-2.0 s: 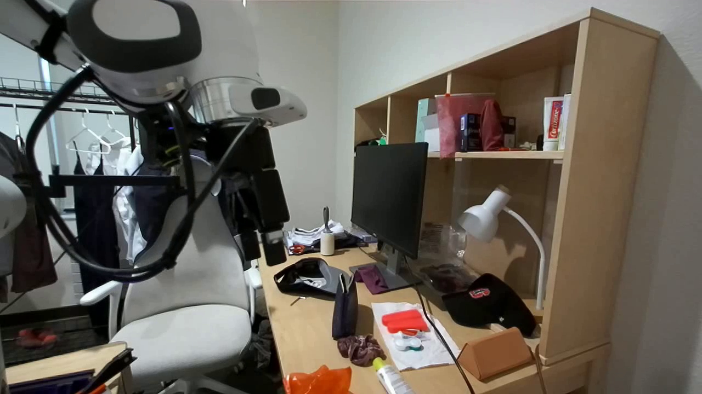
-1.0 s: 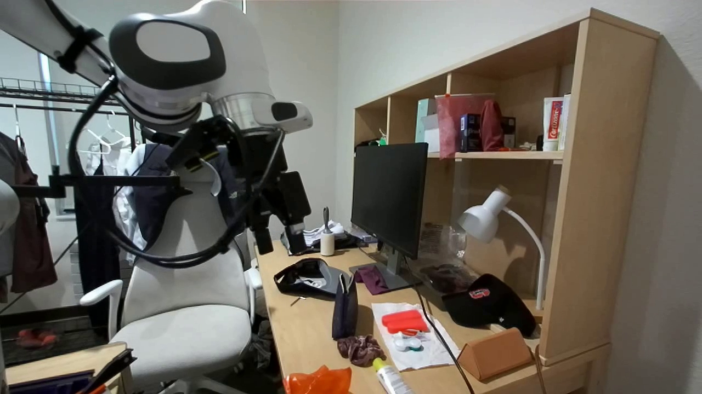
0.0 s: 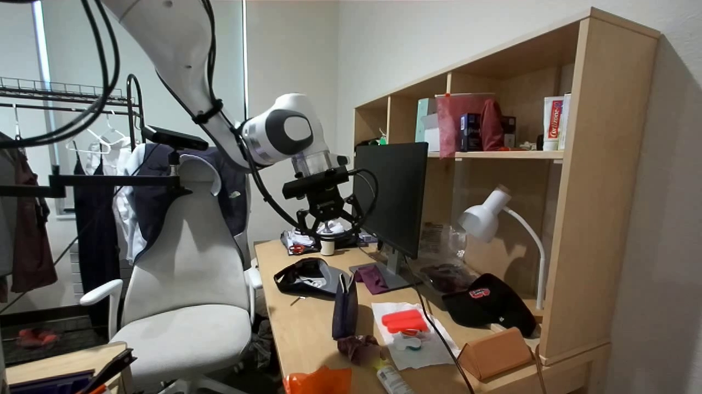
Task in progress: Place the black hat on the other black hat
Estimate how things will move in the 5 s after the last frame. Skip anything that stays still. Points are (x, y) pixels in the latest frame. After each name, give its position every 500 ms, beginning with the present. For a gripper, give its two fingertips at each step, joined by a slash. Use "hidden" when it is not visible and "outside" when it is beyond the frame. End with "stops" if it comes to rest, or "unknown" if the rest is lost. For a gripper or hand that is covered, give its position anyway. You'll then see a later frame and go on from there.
black cap with gray under-brim: (310, 279) (310, 279) (310, 279) (310, 279) (310, 279) (310, 279) (310, 279) (310, 279) (311, 278) (312, 267) (307, 245)
gripper: (356, 239)/(322, 249) (336, 236)/(308, 246) (329, 239)/(302, 248) (320, 251)/(295, 260) (310, 266)/(290, 275) (310, 272)/(289, 280) (317, 280)/(297, 290) (322, 284)/(302, 294) (321, 289)/(310, 295) (321, 276)/(319, 277) (310, 251)/(307, 252)

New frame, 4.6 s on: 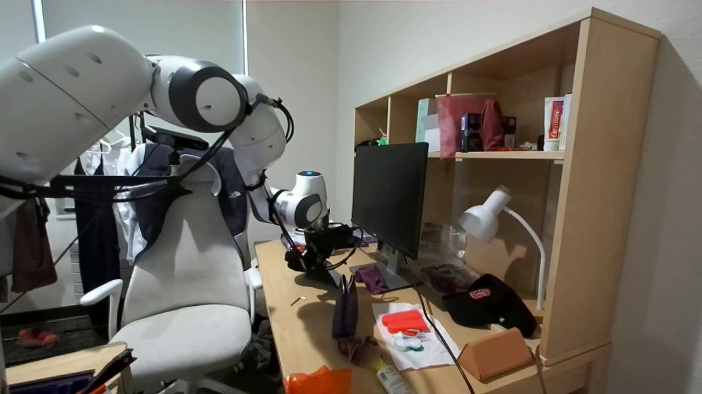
black cap with gray under-brim: (313, 264) (306, 242) (304, 241) (324, 240) (341, 239) (342, 234) (387, 229) (413, 238) (416, 235) (424, 227) (435, 230)
gripper: (321, 270)/(319, 271) (307, 248)/(305, 248) (305, 246)/(303, 247) (326, 233)/(324, 233) (332, 241)/(329, 241) (332, 237)/(329, 237) (371, 229)/(368, 229) (392, 242)/(389, 240) (388, 238)/(385, 237) (398, 233)/(396, 231) (393, 230)/(391, 228)

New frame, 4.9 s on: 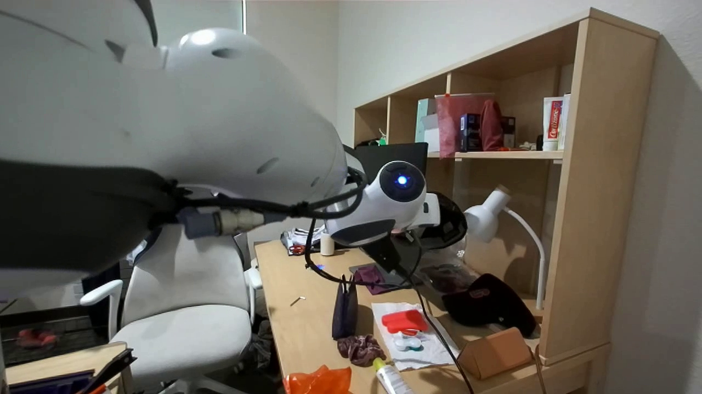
black cap with gray under-brim: (432, 228) (443, 237) (446, 241) (451, 259) (451, 268) (455, 278) (455, 288) (445, 291) (432, 288) stops
gripper: (393, 234)/(390, 231) (404, 226)/(402, 223) (412, 228)/(410, 225) (445, 244)/(443, 241) (449, 239)/(448, 236) (465, 218)/(464, 215) (464, 249)/(461, 243) (460, 258)/(447, 241) (490, 257)/(467, 232) (507, 251)/(479, 224) (489, 218)/(458, 193)

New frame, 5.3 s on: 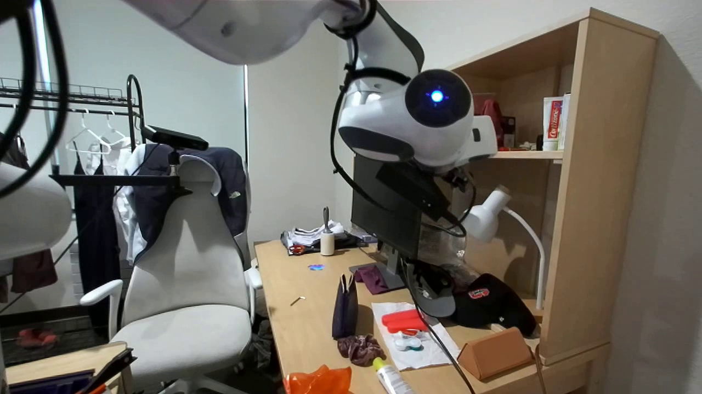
gripper: (454, 185)/(422, 163) (458, 191)/(425, 171) (459, 199)/(426, 188) (455, 219)/(423, 212) (437, 251)/(405, 242) (389, 269)/(359, 259) (376, 266)/(346, 263) (377, 267)/(347, 263) (390, 272)/(361, 270) (416, 285)/(386, 285) (420, 290)/(397, 290)

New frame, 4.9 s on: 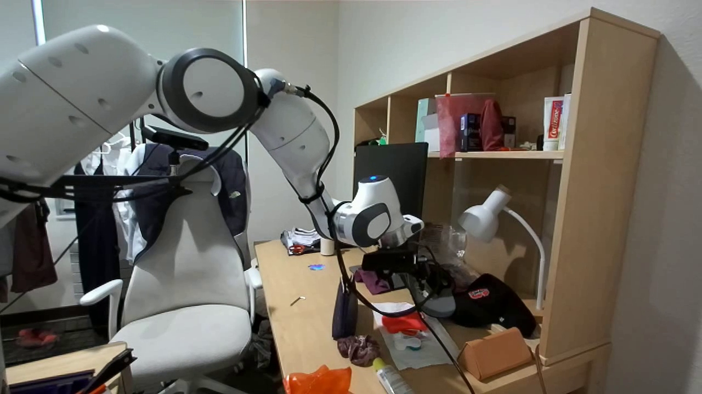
black cap with gray under-brim: (429, 288) (429, 288) (430, 289) (434, 289) (441, 292) (442, 291) (448, 297) (455, 304) (461, 307) (468, 310) (472, 312)
black cap with red logo: (489, 303) (489, 303) (489, 303) (491, 305) (496, 310) stops
gripper: (421, 289)/(394, 289) (417, 290)/(403, 290) (410, 290)/(408, 290) (412, 279)/(409, 278) (423, 283)/(421, 281) (424, 272)/(422, 269) (429, 276)/(427, 273) (458, 305)/(456, 302) (477, 326)/(469, 314) (453, 290)/(436, 268) (406, 254)/(386, 233)

